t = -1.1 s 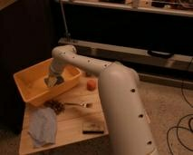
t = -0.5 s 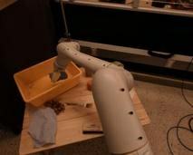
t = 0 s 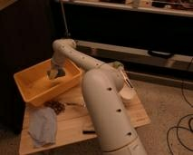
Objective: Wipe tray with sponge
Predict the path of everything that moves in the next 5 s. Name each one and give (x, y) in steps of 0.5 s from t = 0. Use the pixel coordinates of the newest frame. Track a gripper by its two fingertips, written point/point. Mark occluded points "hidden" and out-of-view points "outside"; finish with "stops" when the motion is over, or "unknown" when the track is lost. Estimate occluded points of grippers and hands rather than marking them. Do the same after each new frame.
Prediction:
dark sponge: (56, 74) (52, 74) (46, 80) (55, 82) (62, 78) (68, 74) (68, 71) (64, 69) (55, 69) (49, 75) (51, 77)
robot's right gripper: (51, 72)/(51, 71) (46, 72)/(46, 71) (40, 79)/(40, 78) (49, 81)/(49, 80) (59, 77)/(59, 76) (63, 73)/(64, 72) (63, 70)/(63, 69) (60, 68)/(60, 67) (50, 68)/(50, 67) (41, 73)/(41, 72) (45, 79)/(45, 78)

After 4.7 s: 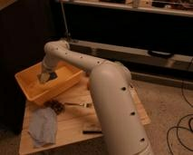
dark sponge: (48, 77) (53, 77) (58, 76) (64, 76) (64, 72) (61, 72) (53, 76) (49, 81) (60, 83) (67, 79) (69, 75)
robot's right gripper: (41, 76)/(42, 75) (45, 80)/(45, 79) (51, 78)/(51, 77) (59, 75)/(59, 74) (61, 72)/(62, 71) (57, 67)/(57, 66) (46, 74)/(46, 73) (42, 79)/(42, 78) (55, 82)/(55, 81) (62, 77)/(62, 76) (65, 72)/(66, 71)

